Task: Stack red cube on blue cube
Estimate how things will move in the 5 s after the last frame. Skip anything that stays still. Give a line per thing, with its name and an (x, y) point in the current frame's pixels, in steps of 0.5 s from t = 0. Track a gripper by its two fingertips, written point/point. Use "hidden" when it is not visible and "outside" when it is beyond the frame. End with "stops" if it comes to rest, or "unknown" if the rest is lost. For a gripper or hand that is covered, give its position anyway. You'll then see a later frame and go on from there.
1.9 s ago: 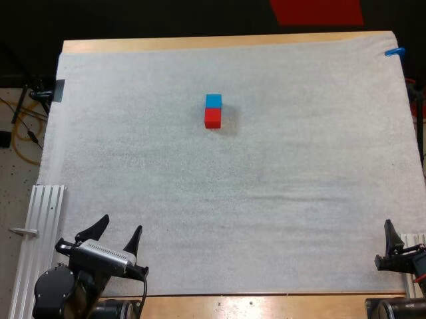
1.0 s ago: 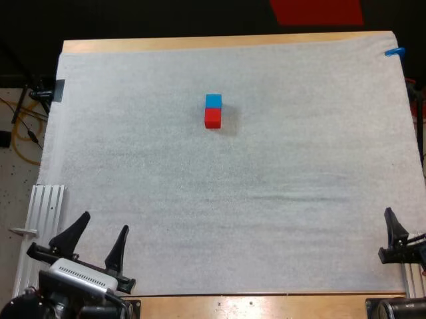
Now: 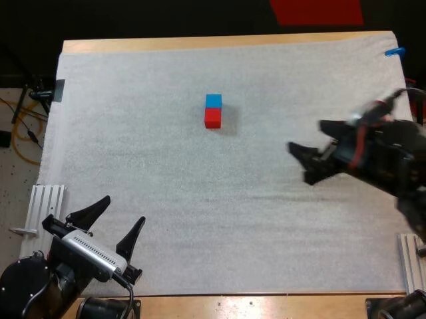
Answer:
robot's right gripper: (285, 149)/(310, 119) (218, 139)/(242, 112) (191, 102)/(221, 86) (191, 113)/(218, 100) (199, 115)/(226, 105) (200, 121)/(224, 112) (204, 121)/(220, 115) (199, 102)/(216, 95) (206, 95)/(223, 89) (206, 98)/(223, 92) (203, 97)/(220, 92)

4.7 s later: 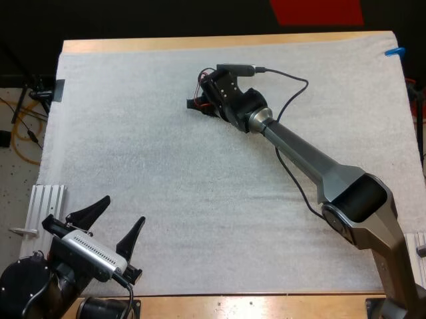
robot's left gripper: (108, 203)/(140, 220) (108, 203)/(140, 220) (108, 203)/(140, 220) (108, 203)/(140, 220) (121, 157)/(152, 172) (109, 123)/(140, 130) (85, 111)/(118, 113) (82, 119)/(116, 123) (74, 181)/(112, 188) (95, 236)/(127, 242) (99, 231)/(131, 238)
robot's right gripper: (205, 99)/(222, 94) (203, 98)/(220, 92) (202, 98)/(222, 91) (204, 85)/(233, 70) (230, 56)/(265, 37) (308, 13)/outside outside outside (417, 167)/outside (404, 225)/outside (396, 226)/outside

